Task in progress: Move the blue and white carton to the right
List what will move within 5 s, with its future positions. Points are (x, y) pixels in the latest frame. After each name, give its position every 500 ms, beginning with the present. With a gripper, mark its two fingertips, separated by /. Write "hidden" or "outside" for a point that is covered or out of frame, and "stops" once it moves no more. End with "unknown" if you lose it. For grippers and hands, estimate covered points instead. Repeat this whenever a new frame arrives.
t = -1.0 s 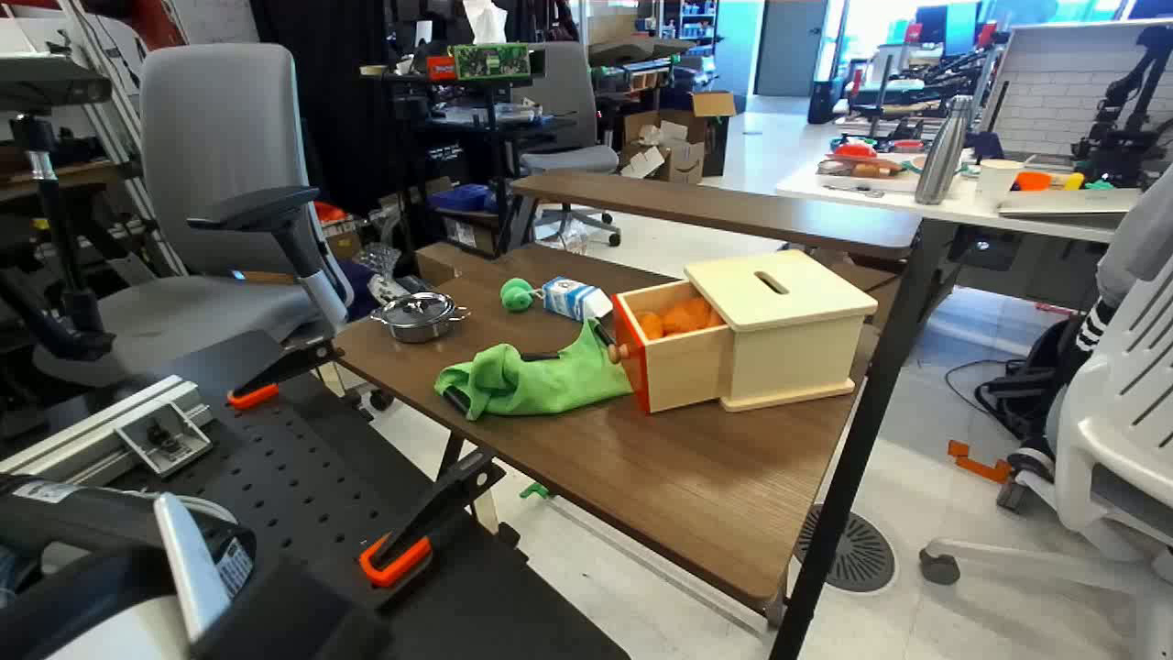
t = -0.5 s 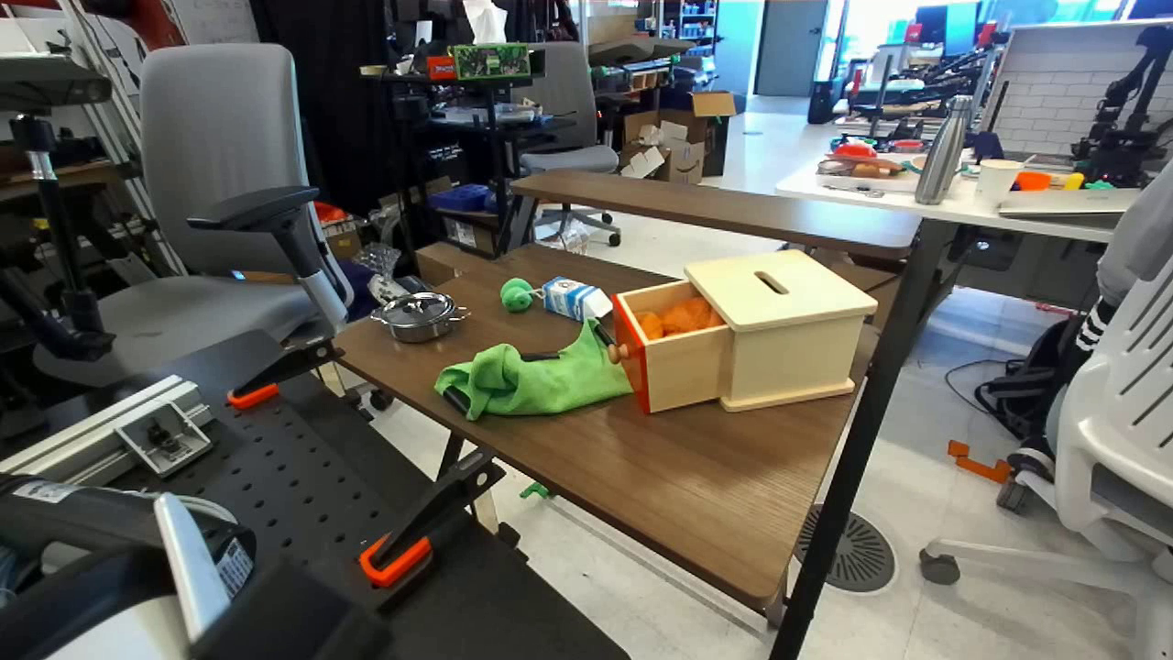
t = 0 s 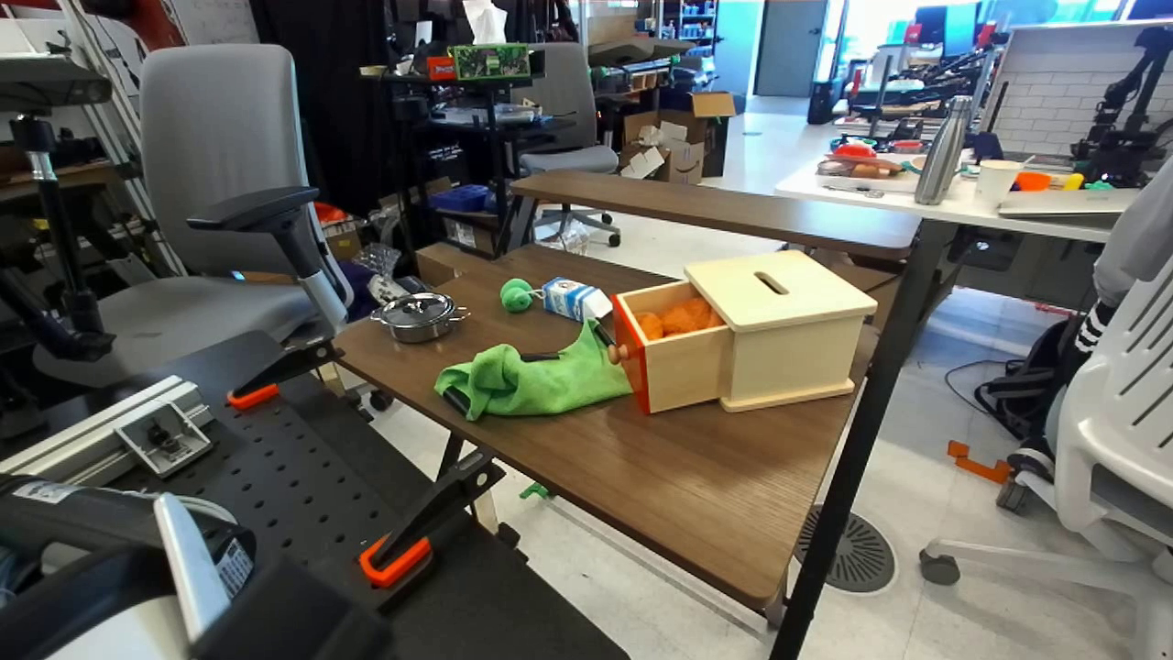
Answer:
gripper: outside outside outside outside (482, 116)/(457, 99) (501, 200)/(491, 180) (534, 243)/(529, 222) (555, 274)/(555, 249) (562, 294)/(568, 266) (577, 306)/(580, 289) (581, 302)/(582, 290)

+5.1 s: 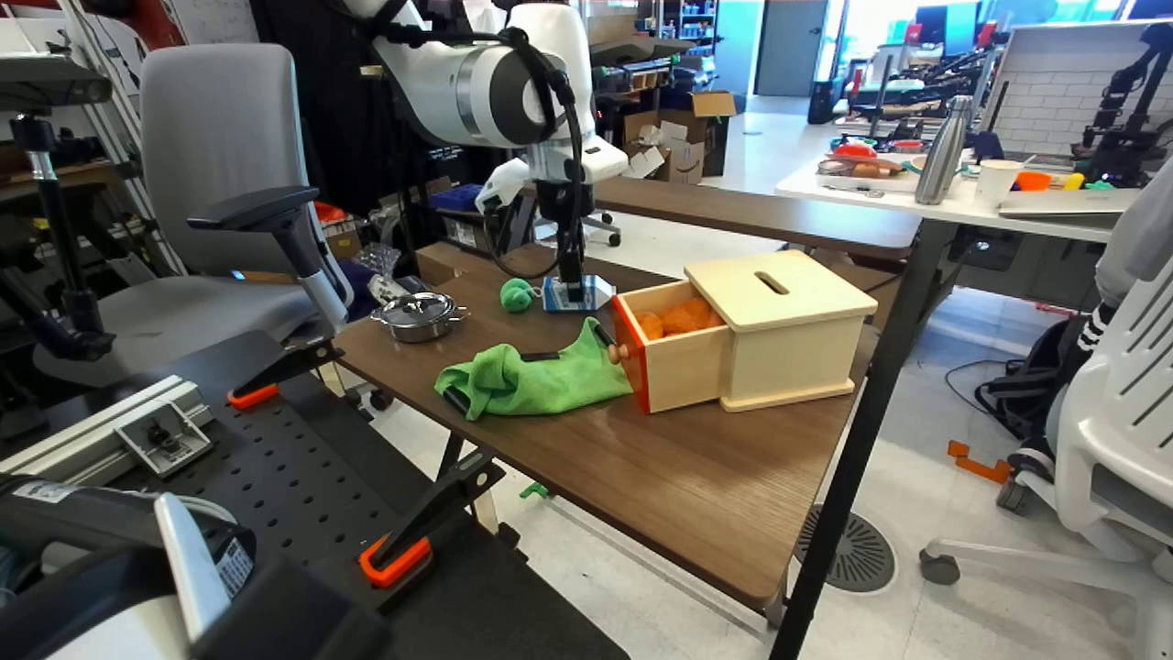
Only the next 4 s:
blue and white carton: (575, 293) (553, 245) (590, 220) (647, 301) (693, 424) (726, 490) (751, 499) (745, 476) (740, 470)
gripper: (577, 299)/(578, 286) (563, 250)/(560, 239) (595, 218)/(584, 209) (660, 302)/(641, 285) (709, 457)/(687, 423) (734, 516)/(715, 479) (758, 520)/(741, 486) (760, 483)/(742, 450) (752, 478)/(722, 415)

